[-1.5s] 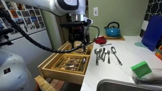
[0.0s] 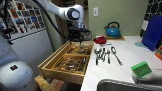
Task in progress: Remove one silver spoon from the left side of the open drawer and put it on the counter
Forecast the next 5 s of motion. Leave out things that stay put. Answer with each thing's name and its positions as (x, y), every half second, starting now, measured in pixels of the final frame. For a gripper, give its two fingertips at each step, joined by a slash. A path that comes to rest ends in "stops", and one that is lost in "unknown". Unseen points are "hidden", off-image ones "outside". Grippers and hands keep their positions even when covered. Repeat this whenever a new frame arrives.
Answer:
gripper: (80, 45)/(71, 44) (81, 47)/(74, 46) (82, 48)/(76, 47) (82, 48)/(76, 47) (82, 50)/(76, 48) (83, 51)/(78, 49) (83, 51)/(79, 49) (83, 51)/(80, 49) (83, 52)/(80, 50) (82, 52)/(80, 51) (81, 51)/(81, 51)

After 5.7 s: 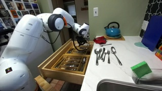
gripper: (80, 46)/(79, 46) (78, 44)/(78, 44) (79, 41)/(79, 41) (83, 40)/(83, 40) (87, 42)/(86, 42) (87, 42)/(87, 42) (98, 42)/(98, 41) (108, 44)/(108, 43) (111, 44)/(111, 43) (107, 40)/(107, 40) (108, 40)/(108, 40)

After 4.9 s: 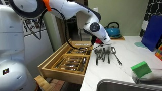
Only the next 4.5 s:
silver spoon: hidden (107, 41) (107, 41) (110, 42) (112, 45) (112, 46) stops
gripper: (107, 40)/(107, 40) (108, 40)/(109, 40) (108, 40)/(108, 40) (107, 43)/(107, 43) (107, 47)/(107, 47) (107, 48)/(108, 47) (107, 49)/(109, 45) (105, 45)/(108, 38) (100, 49)/(100, 42) (99, 54)/(96, 48)

